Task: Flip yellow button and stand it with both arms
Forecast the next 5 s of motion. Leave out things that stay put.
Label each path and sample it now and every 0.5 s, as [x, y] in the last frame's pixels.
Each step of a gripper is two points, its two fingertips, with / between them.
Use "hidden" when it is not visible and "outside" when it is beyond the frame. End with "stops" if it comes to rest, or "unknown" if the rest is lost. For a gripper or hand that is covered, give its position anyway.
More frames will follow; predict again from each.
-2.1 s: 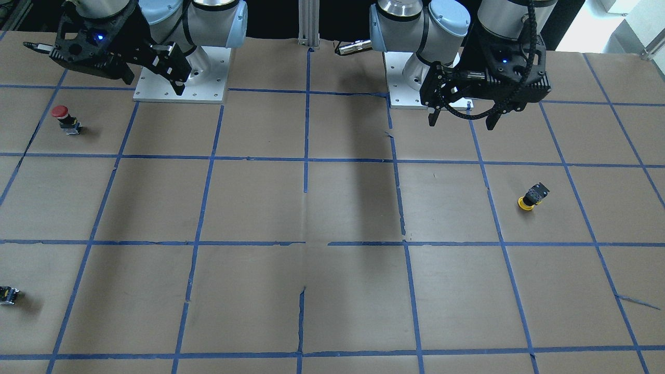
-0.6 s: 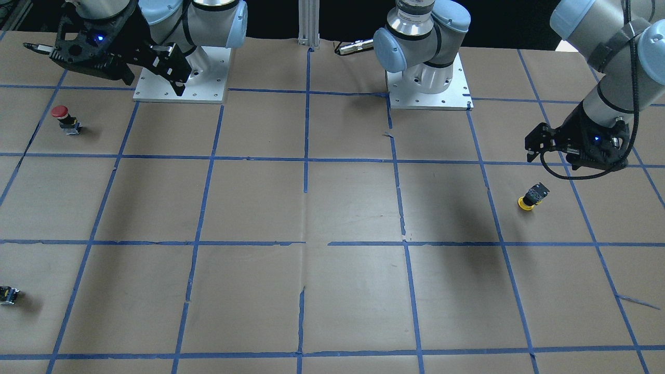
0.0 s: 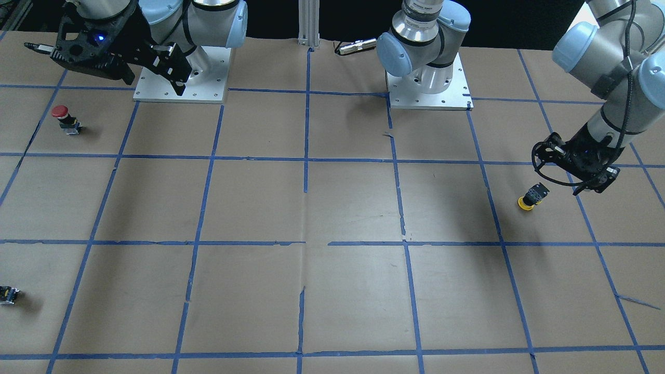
yellow push button: [533, 196] [533, 196] [533, 196] [533, 196] [516, 180] [498, 163] [434, 130] [357, 90] [338, 68] [319, 46] [311, 35]
robot's left gripper: [572, 190]/[537, 169] [562, 202]/[532, 177] [553, 206]/[525, 181] [551, 205]/[528, 184] [546, 197]/[534, 186] [528, 174]/[515, 162] [449, 133]/[435, 118] [361, 86]/[350, 64] [332, 70]/[327, 45] [326, 49]/[323, 22] [328, 45]/[324, 17]
robot's right gripper: [181, 93]/[135, 82] [181, 93]/[135, 82] [181, 93]/[135, 82] [182, 93]/[137, 83] [189, 92]/[145, 83] [229, 97]/[198, 82] [252, 89]/[237, 63] [235, 90]/[238, 54] [231, 77]/[242, 36] [249, 54]/[260, 11] [258, 50]/[269, 9]

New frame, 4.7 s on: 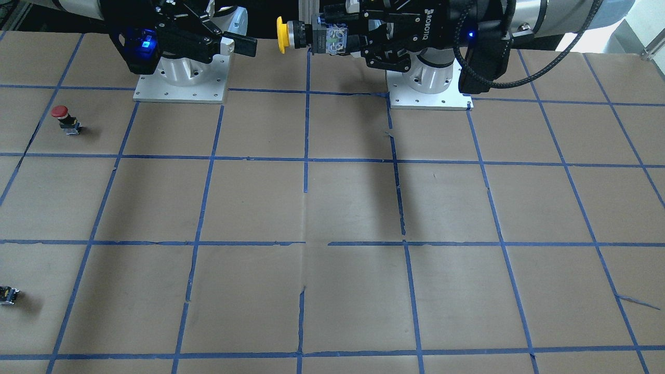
yellow push button: [312, 37] [310, 34] [309, 31] [308, 29] [307, 27] [306, 26] [305, 25] [304, 22] [302, 18] [285, 39] [262, 69]
robot's left gripper: [327, 45]/[324, 18] [326, 47]/[323, 18] [323, 41]/[321, 11] [322, 37]/[320, 6] [322, 37]/[320, 6] [321, 36]/[318, 5] [319, 35]/[317, 4] [319, 34]/[317, 3] [321, 37]/outside [334, 51]/outside [359, 100]/[338, 56]
robot's right gripper: [257, 49]/[267, 7] [256, 52]/[269, 9] [267, 46]/[279, 5] [268, 44]/[280, 4] [267, 36]/outside [271, 41]/outside [283, 38]/outside [296, 28]/[301, 3] [296, 17]/outside [277, 29]/[283, 9] [243, 55]/[252, 40]

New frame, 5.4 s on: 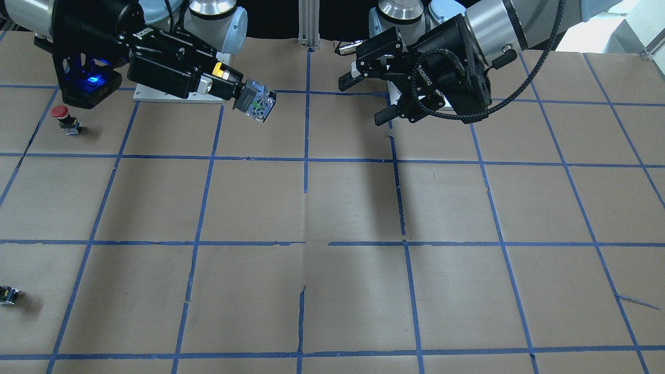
yellow push button: [245, 92] [198, 122] [152, 150] [108, 162] [65, 174] [37, 183] [25, 189] [30, 191] [34, 194] [38, 196] [38, 202]
robot's left gripper: [373, 119]/[341, 87] [425, 136]/[382, 118] [475, 139]/[425, 130] [477, 144]/[426, 137] [472, 143]/[422, 139] stops
robot's right gripper: [237, 92]/[243, 82] [214, 149]/[208, 144] [162, 144]/[144, 146] [108, 142]/[89, 151] [66, 168]/[49, 180] [42, 171]/[28, 184] [32, 181]/[20, 194] [36, 183]/[26, 196] [43, 186]/[33, 200] [44, 186]/[34, 200] [47, 182]/[32, 202]

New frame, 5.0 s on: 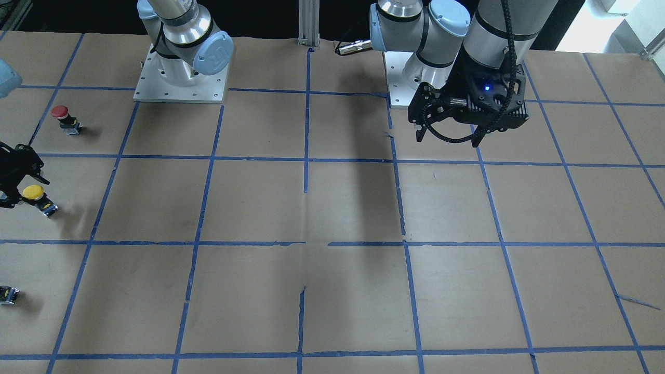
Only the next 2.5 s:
robot's right gripper: [46, 183]/[33, 201] [41, 175]/[19, 202] [37, 159]/[7, 184] [87, 135]/[46, 159] [134, 124]/[89, 146] [171, 116]/[120, 121]

